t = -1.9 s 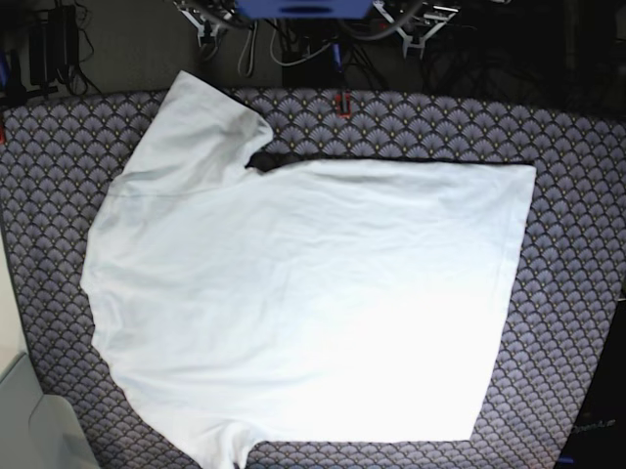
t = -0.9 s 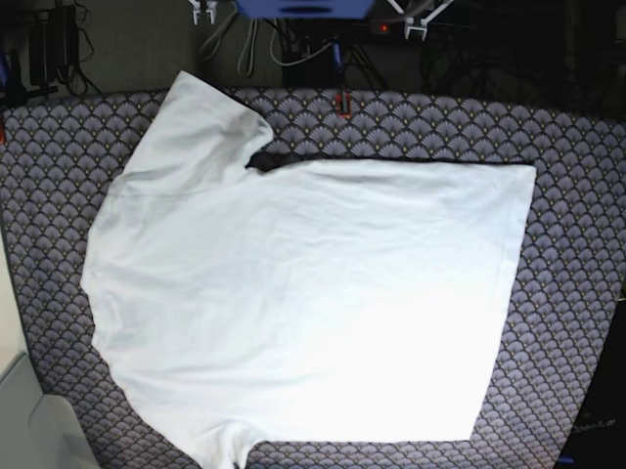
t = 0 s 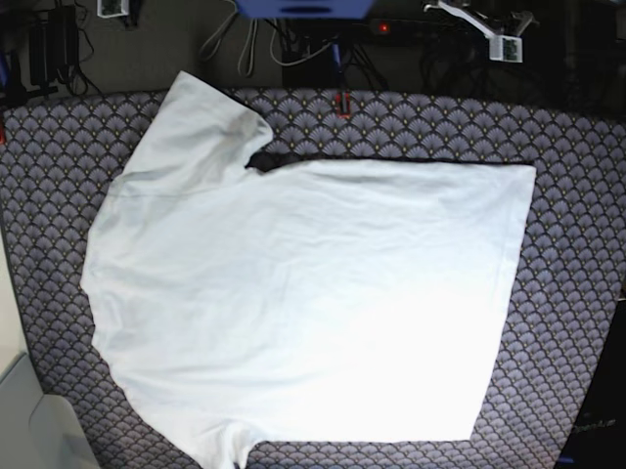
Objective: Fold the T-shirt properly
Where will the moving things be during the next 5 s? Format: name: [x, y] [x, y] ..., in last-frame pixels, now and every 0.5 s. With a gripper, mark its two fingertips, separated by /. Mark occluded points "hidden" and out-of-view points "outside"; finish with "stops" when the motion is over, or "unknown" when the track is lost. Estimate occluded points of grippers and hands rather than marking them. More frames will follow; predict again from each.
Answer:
robot's left gripper: [458, 61]/[456, 60] [494, 108]/[480, 107] [509, 112]/[495, 113] [510, 118]/[496, 119] [511, 125]/[497, 126] [509, 125]/[495, 125] [512, 140]/[497, 141] [543, 163]/[517, 172] [544, 176]/[521, 188] [527, 178]/[502, 189] [510, 179]/[507, 180]
robot's right gripper: [133, 29]/[131, 29] [159, 92]/[135, 94] [188, 111]/[168, 112] [175, 122]/[156, 122] [177, 114]/[160, 112] [194, 114]/[177, 112] [195, 109]/[193, 109] stops

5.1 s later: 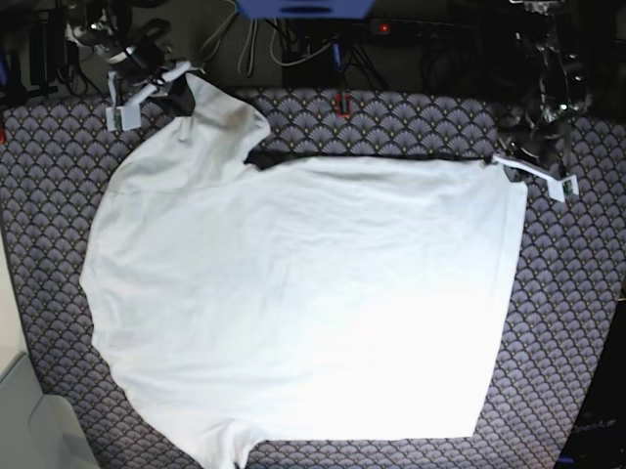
white T-shirt: [294, 283] [299, 266] [309, 253] [306, 270] [303, 294] [301, 303] stops
robot's left gripper: [509, 175]/[507, 176] [521, 143]/[519, 144] [539, 142]/[537, 142] [540, 203]/[538, 203] [539, 231]/[537, 232] [541, 255]/[539, 257] [543, 256]/[541, 257] [543, 264]/[542, 265] [541, 264]/[539, 265] [549, 266]/[537, 275] [547, 254]/[534, 262]
robot's right gripper: [190, 110]/[187, 110] [183, 92]/[181, 92] [171, 95]/[168, 96] [137, 160]/[135, 161] [137, 221]/[134, 221] [117, 256]/[115, 256] [127, 262]/[125, 262] [152, 247]/[149, 248] [149, 253]/[147, 253] [146, 263]/[143, 263] [149, 252]/[126, 255]

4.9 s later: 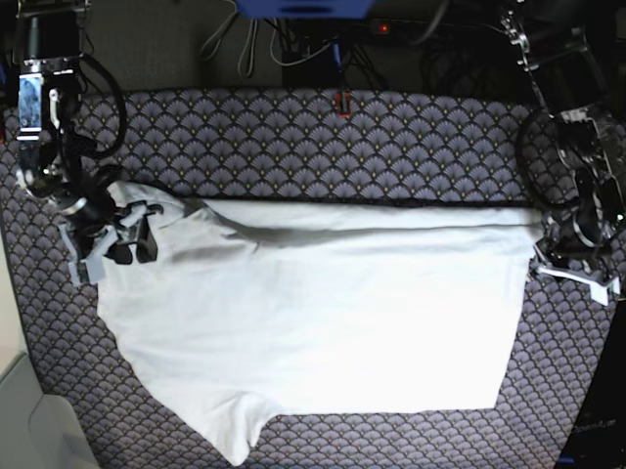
robot's left gripper: [549, 266]/[537, 275] [550, 209]/[537, 215] [539, 229]/[526, 235] [528, 217]/[515, 222] [541, 215]/[505, 229] [545, 213]/[511, 229] [528, 219]/[524, 221] [527, 220]/[524, 222] [526, 234]/[523, 235] stops
robot's right gripper: [155, 257]/[134, 260] [142, 232]/[119, 235] [147, 228]/[123, 231] [147, 225]/[123, 228] [147, 225]/[123, 228] [147, 225]/[123, 228] [147, 224]/[123, 227] [147, 224]/[123, 227] [140, 219]/[117, 223] [145, 199]/[118, 202] [145, 199]/[118, 202]

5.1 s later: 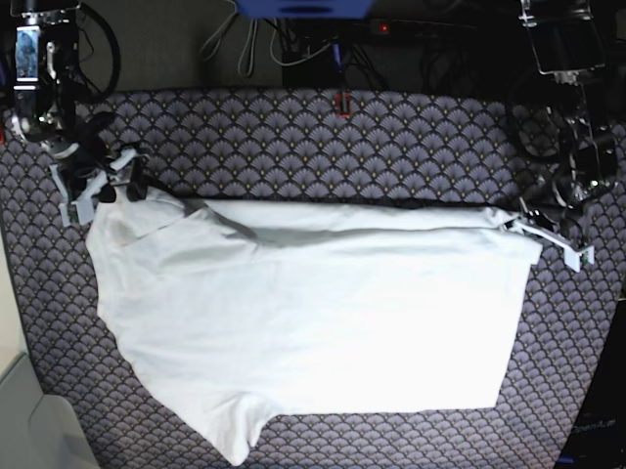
white T-shirt: [301, 305] [301, 305] [303, 307] [303, 306] [303, 306] [303, 306] [303, 306] [302, 302] [301, 298] [299, 283] [300, 262]
robot's left gripper: [526, 232]/[523, 233] [526, 231]/[523, 233] [532, 233]/[529, 234] [536, 227]/[533, 228] [535, 229]/[532, 230] [535, 229]/[531, 230] [535, 228]/[532, 229] [538, 222]/[534, 223] [553, 233]/[550, 235] [552, 214]/[549, 215] [549, 186]/[546, 186]
robot's right gripper: [144, 196]/[118, 199] [141, 196]/[118, 197] [129, 226]/[127, 226] [125, 246]/[122, 246] [135, 248]/[109, 252] [136, 231]/[111, 234] [120, 219]/[118, 219] [91, 208]/[89, 208] [68, 218]/[66, 218] [75, 192]/[72, 192] [94, 160]/[91, 160]

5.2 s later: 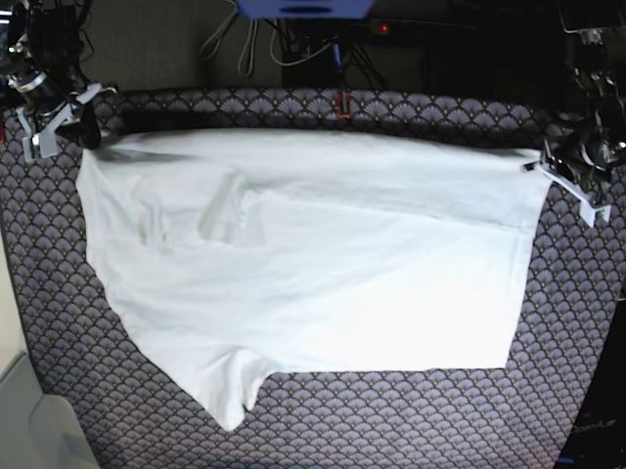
white T-shirt: [300, 253] [302, 236] stops
robot's left gripper: [548, 171]/[545, 172] [547, 150]/[544, 150] [548, 136]/[516, 138] [579, 145]/[542, 153] [617, 261]/[582, 280] [574, 311]/[539, 327] [563, 318]/[530, 335] [550, 325]/[513, 336] [541, 320]/[506, 333] [526, 325]/[489, 335] [523, 311]/[486, 321]
robot's right gripper: [98, 145]/[95, 145] [102, 123]/[100, 123] [114, 103]/[92, 109] [68, 115]/[44, 119] [39, 202]/[12, 203] [116, 303]/[87, 313] [130, 315]/[98, 317] [155, 303]/[123, 307] [149, 302]/[142, 303] stops

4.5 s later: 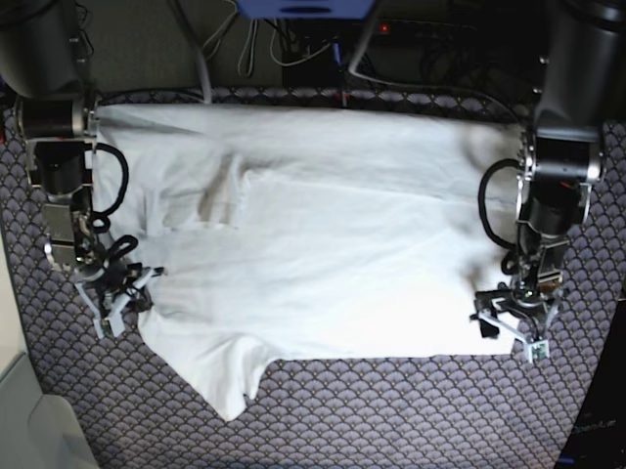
white T-shirt: [302, 234] [302, 234] [302, 234] [302, 235] [304, 236] [305, 235] [305, 222] [303, 202] [301, 192] [299, 185] [299, 183]
robot's left gripper: [526, 325]/[489, 335] [523, 311]/[486, 321] [511, 314]/[481, 321] [497, 317]/[495, 318] [495, 341]/[492, 341] [511, 333]/[509, 334] [519, 317]/[516, 318] [528, 291]/[525, 291] [538, 275]/[536, 275] [529, 227]/[527, 228] [541, 213]/[520, 220]
robot's right gripper: [148, 302]/[144, 303] [148, 302]/[144, 302] [147, 302]/[143, 302] [147, 302]/[144, 302] [146, 303]/[144, 303] [156, 294]/[153, 295] [129, 287]/[127, 288] [125, 238]/[123, 239] [120, 200]/[117, 201] [121, 185]/[119, 186] [125, 183]/[117, 186]

